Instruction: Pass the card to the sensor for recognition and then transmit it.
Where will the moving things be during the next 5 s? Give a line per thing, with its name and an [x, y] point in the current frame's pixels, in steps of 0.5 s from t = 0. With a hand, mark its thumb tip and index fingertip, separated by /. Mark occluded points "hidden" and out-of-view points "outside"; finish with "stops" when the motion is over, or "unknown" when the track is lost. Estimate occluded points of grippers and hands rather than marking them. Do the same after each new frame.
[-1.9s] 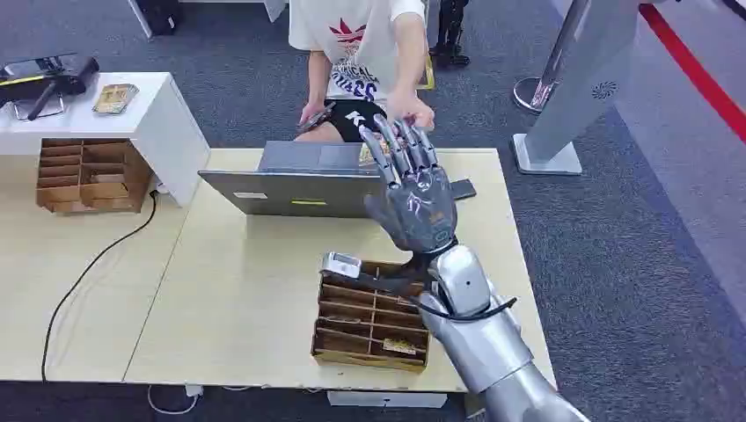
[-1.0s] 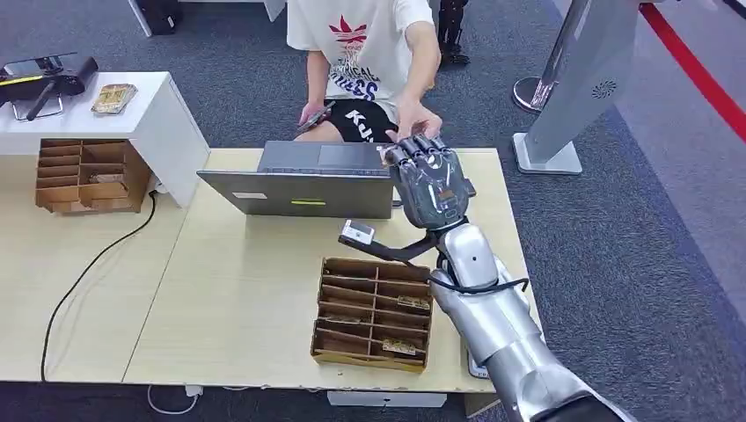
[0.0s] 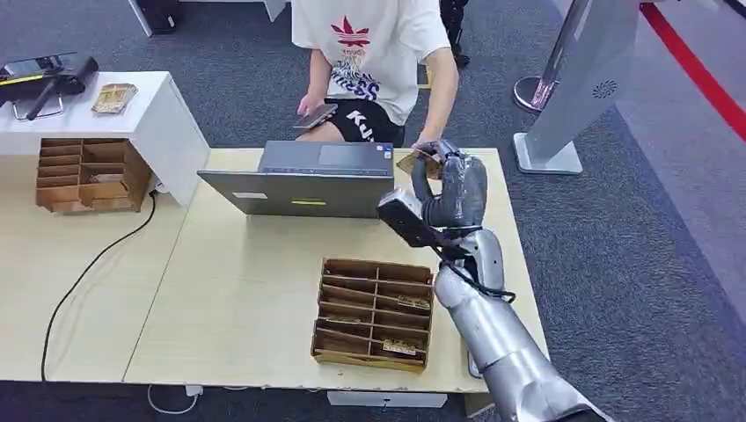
yellow printed card: [420, 164] [416, 192] [445, 225] [482, 269] [490, 289] [498, 309] [505, 326] [509, 327] stops
dark smartphone: [315, 117] [327, 120] stops
robot hand: [420, 162]/[420, 148] [433, 188]/[441, 174] [463, 221]/[471, 208] [499, 268]/[503, 254] [503, 289]/[508, 275] [508, 310]/[513, 296] [511, 328]/[517, 313] [509, 328]/[515, 314] [507, 328]/[513, 315] [505, 328]/[510, 316] [504, 328]/[505, 317]
human hand on the left: [305, 114]/[312, 121] [314, 118]/[323, 125] stops
human hand on the right: [414, 153]/[425, 163] [403, 175]/[413, 185] [402, 184]/[411, 194] stops

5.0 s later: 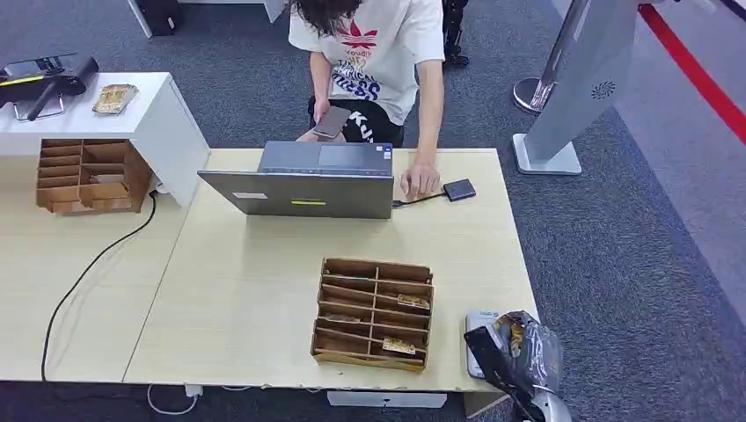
human hand on the left: [317, 120]/[326, 127] [317, 120]/[326, 127] [317, 120]/[326, 127] [317, 121]/[326, 127] [316, 123]/[326, 127] [321, 123]/[326, 127] [336, 116]/[324, 127] [342, 114]/[323, 127] [341, 114]/[322, 127] [337, 114]/[321, 127] [331, 115]/[319, 128]

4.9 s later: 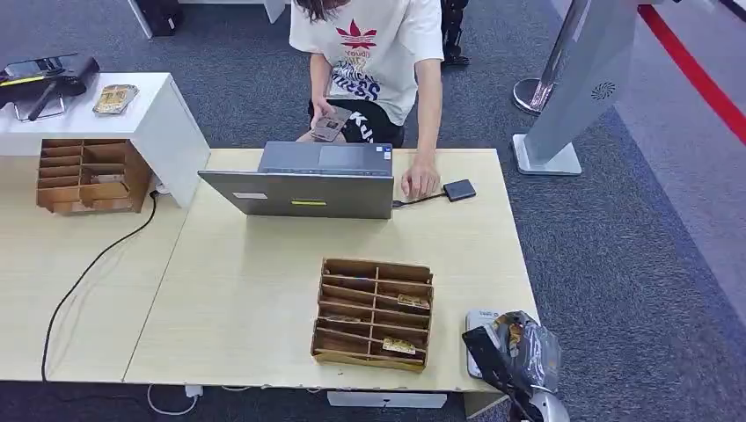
yellow printed card: [513, 331] [513, 337] [495, 298] [477, 260] [433, 201] [403, 143] [409, 122] hidden hidden hidden [424, 187]
robot hand: [502, 329]/[504, 317] [500, 337]/[502, 326] [492, 299]/[495, 287] [483, 262]/[487, 247] [442, 202]/[446, 185] [404, 143]/[408, 127] [405, 124]/[408, 107] [398, 123]/[398, 108] [388, 158]/[397, 97] [400, 208]/[442, 142] [411, 262]/[481, 199]
human hand on the right: [404, 187]/[414, 196] [403, 187]/[413, 196] [403, 187]/[413, 196] [403, 187]/[413, 196] [405, 187]/[415, 196] [408, 168]/[419, 176] [412, 130]/[422, 137] [406, 116]/[416, 122] [409, 134]/[419, 142] [417, 159]/[427, 164] [424, 178]/[433, 180]

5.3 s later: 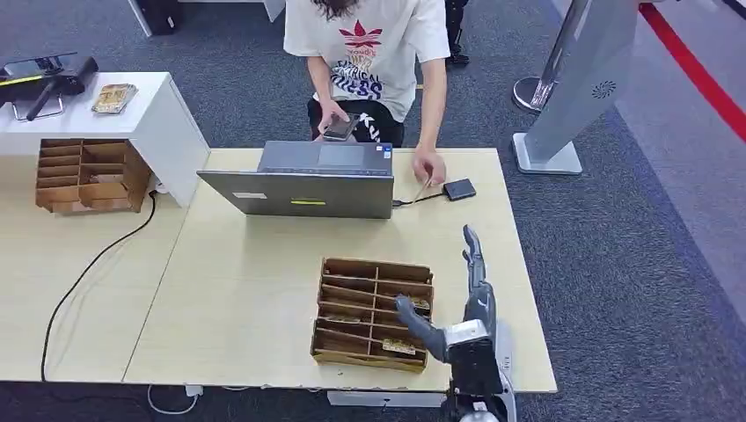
robot hand: [401, 300]/[467, 227] [420, 318]/[416, 304] [415, 325]/[411, 316] [405, 323]/[402, 315] [401, 321]/[399, 309] [398, 318]/[397, 302] [401, 316]/[402, 297] [408, 314]/[412, 292] [415, 312]/[422, 288] [417, 311]/[423, 290] [418, 310]/[421, 294]
human hand on the left: [347, 119]/[323, 132] [350, 113]/[321, 133] [346, 111]/[318, 132] [333, 117]/[318, 132] [332, 116]/[318, 132] [335, 113]/[318, 132] [338, 111]/[318, 132] [342, 111]/[318, 132] stops

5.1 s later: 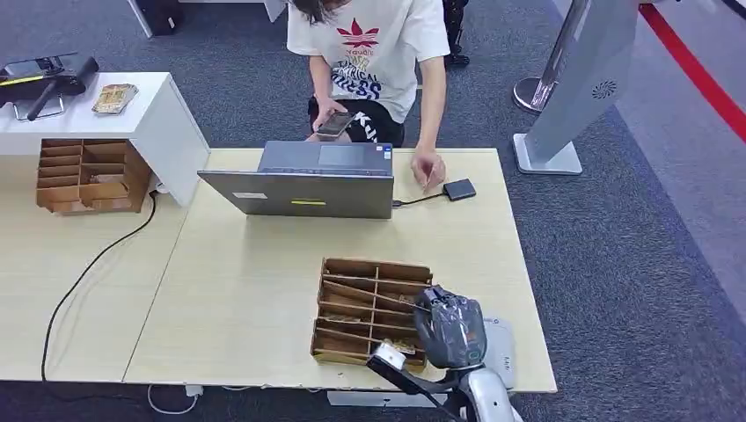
yellow printed card: [427, 182] [426, 182] [424, 183] [422, 185] [422, 187] hidden hidden hidden [425, 199] hidden [428, 198]
yellow printed card: [416, 304] [431, 279] [457, 252] [496, 231] [471, 217] [390, 186] [363, 146] [380, 118] hidden hidden [428, 181]
robot hand: [418, 310]/[421, 295] [437, 288]/[443, 275] [466, 264]/[476, 254] [505, 245]/[515, 237] [480, 230]/[490, 222] [399, 198]/[402, 187] [371, 155]/[371, 140] [389, 129]/[397, 93] [403, 136]/[421, 82] [433, 171]/[428, 118] [462, 252]/[384, 194]
human hand on the left: [346, 111]/[317, 129] [341, 113]/[317, 129] [334, 114]/[317, 129] [330, 117]/[317, 129] [332, 115]/[317, 129] [333, 113]/[317, 129] [330, 112]/[313, 129] [327, 110]/[307, 128] [337, 111]/[313, 129] [347, 116]/[323, 132] [344, 113]/[317, 129]
human hand on the right: [422, 182]/[431, 180] [421, 181]/[431, 180] [419, 179]/[429, 180] [419, 177]/[428, 181] [419, 179]/[429, 180] [415, 171]/[431, 177] [395, 140]/[403, 149] [394, 106]/[396, 115] [421, 120]/[431, 127] [427, 154]/[437, 160] [425, 173]/[435, 174]

